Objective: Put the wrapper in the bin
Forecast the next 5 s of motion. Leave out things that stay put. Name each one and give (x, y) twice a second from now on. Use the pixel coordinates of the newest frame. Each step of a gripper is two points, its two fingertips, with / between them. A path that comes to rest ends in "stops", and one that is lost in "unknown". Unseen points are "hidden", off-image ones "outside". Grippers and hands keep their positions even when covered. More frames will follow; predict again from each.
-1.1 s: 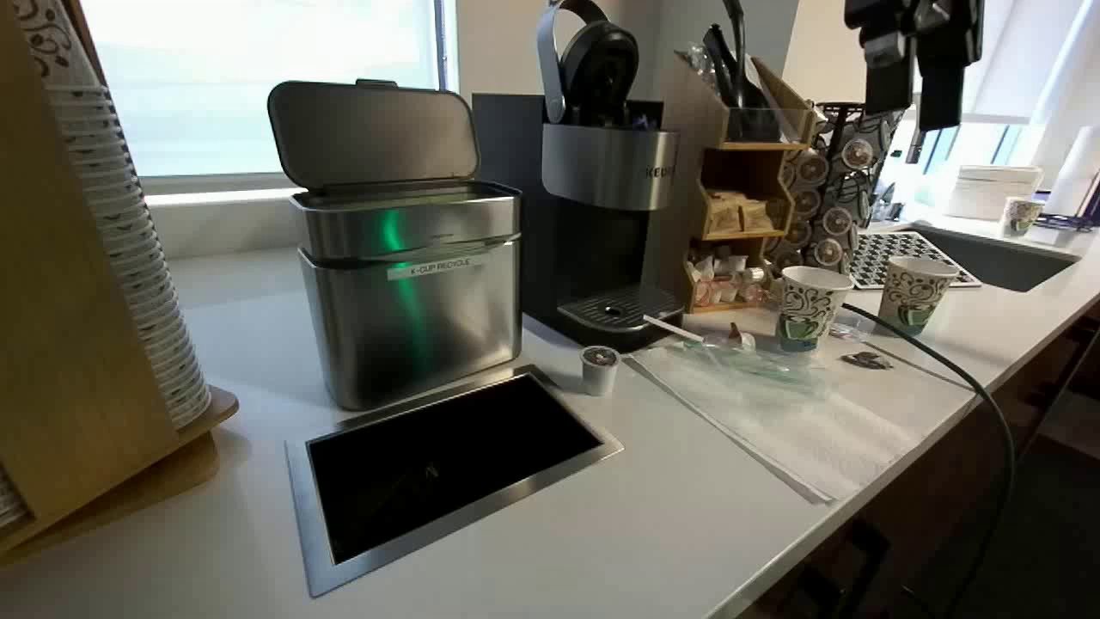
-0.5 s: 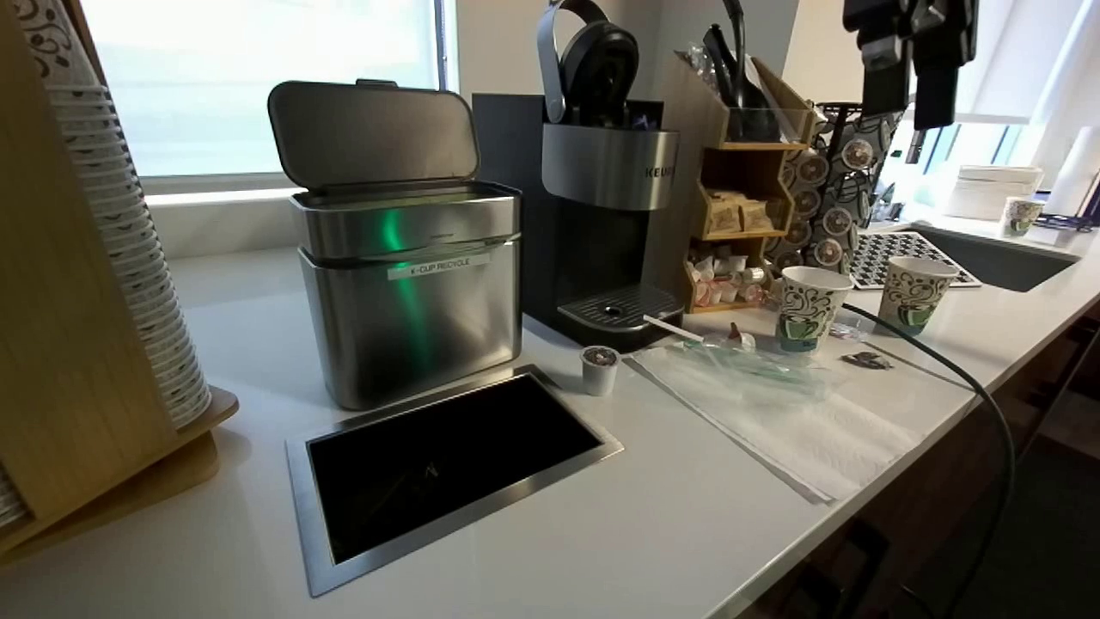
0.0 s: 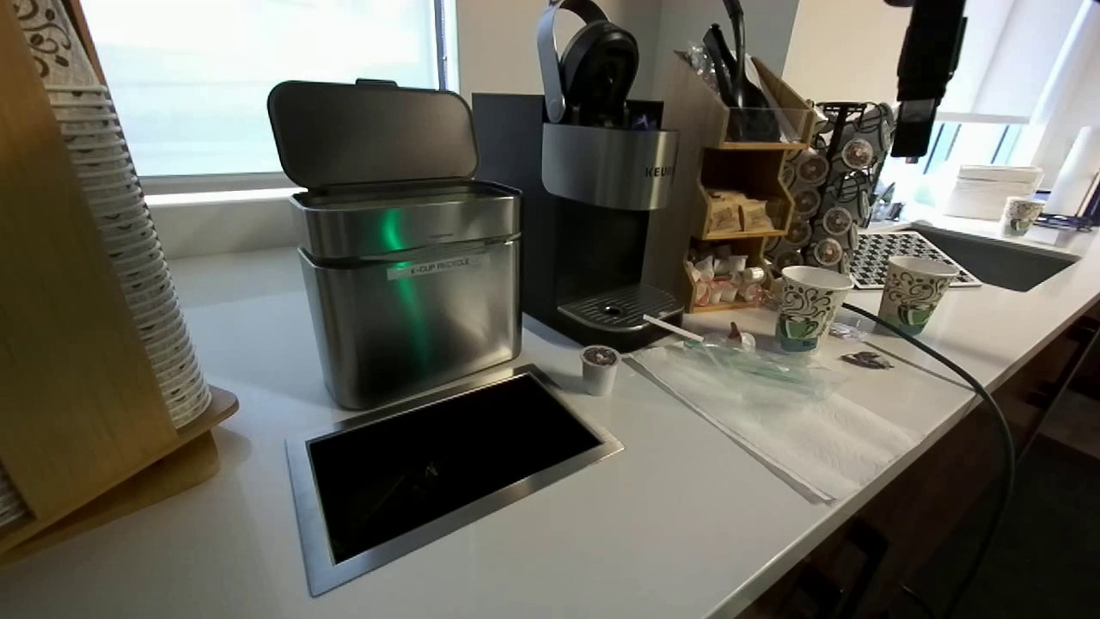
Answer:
small dark wrapper: (866, 361) (866, 361) (866, 361) (866, 361) (866, 361) (866, 361) (866, 361) (866, 361) (865, 360) (862, 357) (889, 358)
gripper: (912, 155)/(911, 159) (955, 212)/(972, 216) (945, 210)/(957, 215) (968, 241)/(965, 250) (964, 272)/(958, 285) (921, 283)/(912, 304) (890, 320)/(885, 344) (880, 343)/(875, 363) (864, 349)/(860, 362) (859, 359)/(859, 359) (890, 362)/(891, 362)

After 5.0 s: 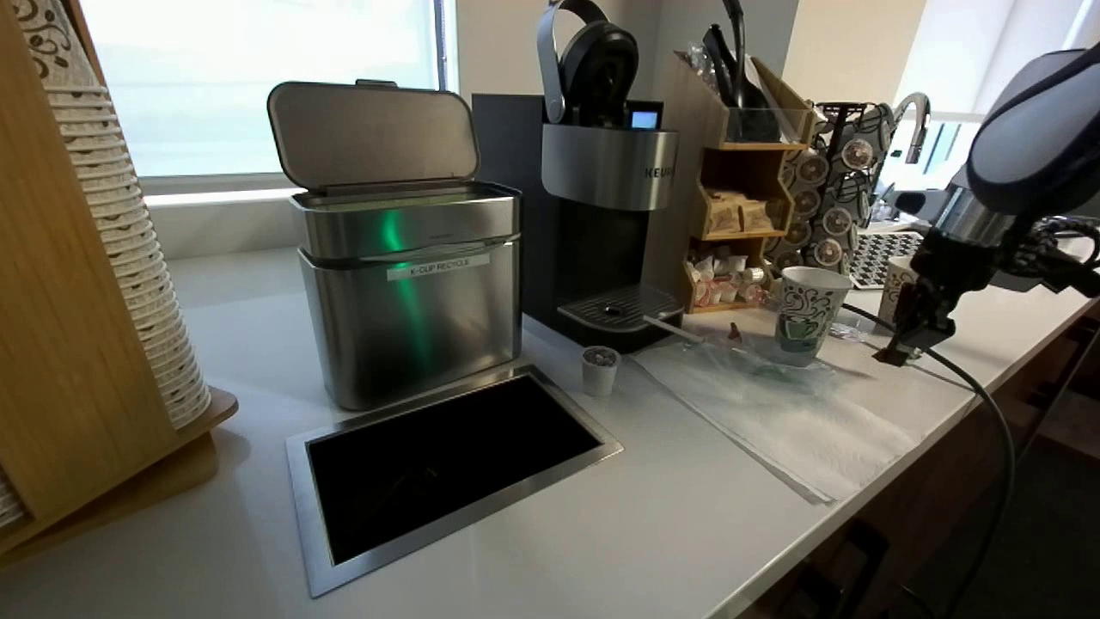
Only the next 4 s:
small dark wrapper: (889, 358) (879, 280) (782, 205) (710, 234) (613, 282) (539, 319) (481, 348) (474, 334) hidden
gripper: (890, 362)/(891, 362) (879, 281)/(880, 281) (781, 212)/(782, 212) (761, 216)/(762, 216) (629, 271)/(629, 271) (517, 336)/(517, 336) (466, 344)/(468, 364) (484, 322)/(496, 364) (494, 318)/(510, 359)

